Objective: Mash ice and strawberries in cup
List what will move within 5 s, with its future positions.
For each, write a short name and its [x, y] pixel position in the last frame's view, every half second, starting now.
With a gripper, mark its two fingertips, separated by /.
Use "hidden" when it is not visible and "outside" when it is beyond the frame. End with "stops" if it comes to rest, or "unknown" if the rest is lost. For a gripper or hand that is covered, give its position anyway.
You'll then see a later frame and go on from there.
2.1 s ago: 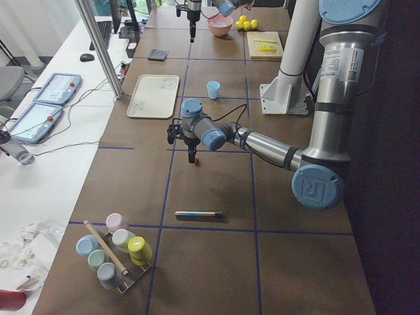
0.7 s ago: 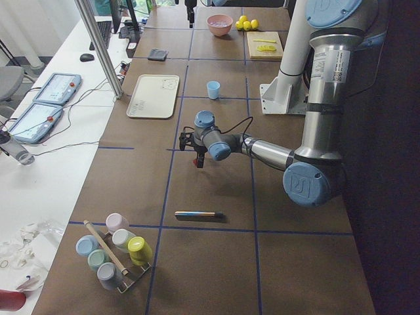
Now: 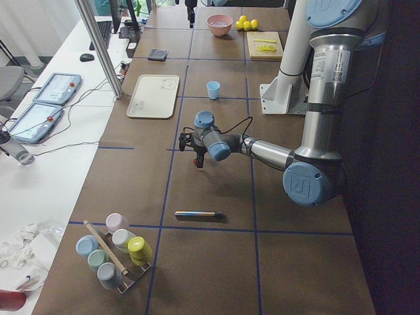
red strawberry: [196, 161] [196, 161] [196, 161] [196, 161] [196, 161] [195, 158] [191, 149] [193, 128] [200, 99] [208, 85] [210, 82]
robot's left gripper: [199, 168]/[200, 156] [198, 167]/[199, 156] [197, 167]/[198, 156] [197, 167]/[197, 157] [197, 167]/[197, 158] [196, 164]/[196, 159] [191, 158]/[191, 152] [186, 125]/[186, 120] [200, 101]/[200, 97] [209, 87]/[209, 83] [210, 85]/[210, 81]
robot's right gripper: [190, 28]/[188, 21] [191, 28]/[189, 21] [191, 28]/[189, 21] [191, 28]/[189, 21] [191, 28]/[189, 21] [191, 29]/[189, 21] [192, 28]/[190, 21] [193, 23]/[192, 16] [195, 17]/[193, 10] stops

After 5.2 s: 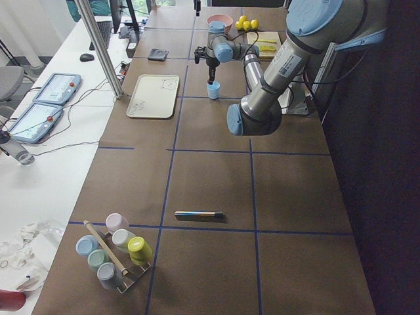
robot's left gripper: [211, 85]/[211, 81] [213, 85]/[213, 82] [215, 86]/[216, 81] [210, 86]/[211, 80] [198, 98]/[199, 87] [181, 120]/[185, 109] [167, 152]/[173, 138] [159, 189]/[166, 172] [162, 214]/[168, 195] [171, 222]/[174, 202] [178, 219]/[179, 200]
robot's right gripper: [197, 16]/[195, 10] [197, 16]/[195, 10] [197, 16]/[195, 10] [198, 14]/[196, 8] [201, 8]/[199, 4] [203, 5]/[201, 1] [204, 2]/outside outside stops

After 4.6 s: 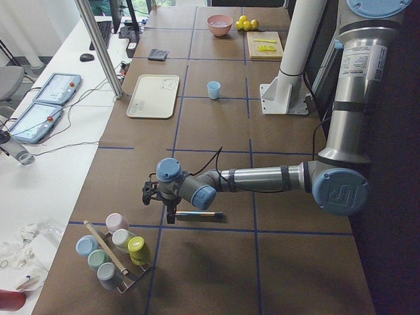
steel muddler with black tip: [199, 215] [199, 215] [199, 215] [199, 215] [199, 215] [199, 215] [199, 215] [199, 215] [199, 214] [197, 210] [189, 178]
robot's left gripper: [172, 221]/[174, 202] [180, 220]/[182, 201] [185, 223]/[187, 204] [186, 220]/[188, 205] [187, 219]/[188, 207] [187, 220]/[188, 208] [187, 220]/[188, 209] [188, 222]/[189, 211] [188, 220]/[189, 212] [187, 216]/[188, 210] [179, 189]/[180, 184]

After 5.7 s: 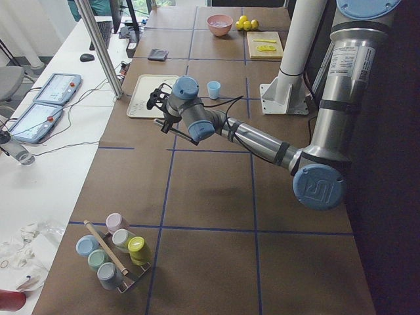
steel muddler with black tip: [176, 132] [184, 107] [192, 83] [197, 68] [198, 63] [202, 65] [206, 69] [207, 71] [209, 72] stops
robot's left gripper: [165, 132]/[168, 127] [166, 97]/[169, 93] [175, 72]/[179, 68] [191, 58]/[195, 54] [192, 54]/[195, 51] [196, 62]/[200, 59] [199, 64]/[203, 61] [202, 66]/[205, 63] [202, 67]/[206, 64] [202, 67]/[205, 64] [202, 71]/[205, 68]

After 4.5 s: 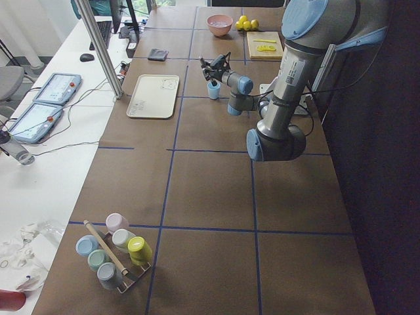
steel muddler with black tip: [208, 72] [208, 75] [209, 71] [210, 65] [203, 67] [191, 74] [181, 84] [185, 109] [188, 135] [196, 159] [206, 183]
robot's left gripper: [202, 67]/[205, 64] [202, 70]/[205, 67] [202, 73]/[205, 70] [203, 65]/[207, 61] [204, 47]/[208, 44] [189, 55]/[192, 52] [169, 81]/[172, 77] [171, 113]/[173, 108] [177, 137]/[179, 132] [184, 161]/[185, 156] [195, 187]/[195, 181]

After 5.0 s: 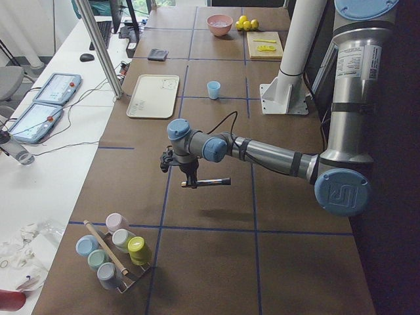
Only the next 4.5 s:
steel muddler with black tip: [206, 183] [203, 193] [200, 203] [198, 212] [198, 214] [198, 216] stops
robot's left gripper: [195, 187]/[195, 182] [192, 205]/[193, 199] [186, 212]/[187, 207] [186, 216]/[187, 210] [186, 218]/[187, 212] [187, 220]/[188, 215] [186, 222]/[188, 212] [181, 223]/[185, 205] [170, 222]/[176, 202] [169, 217]/[174, 196]

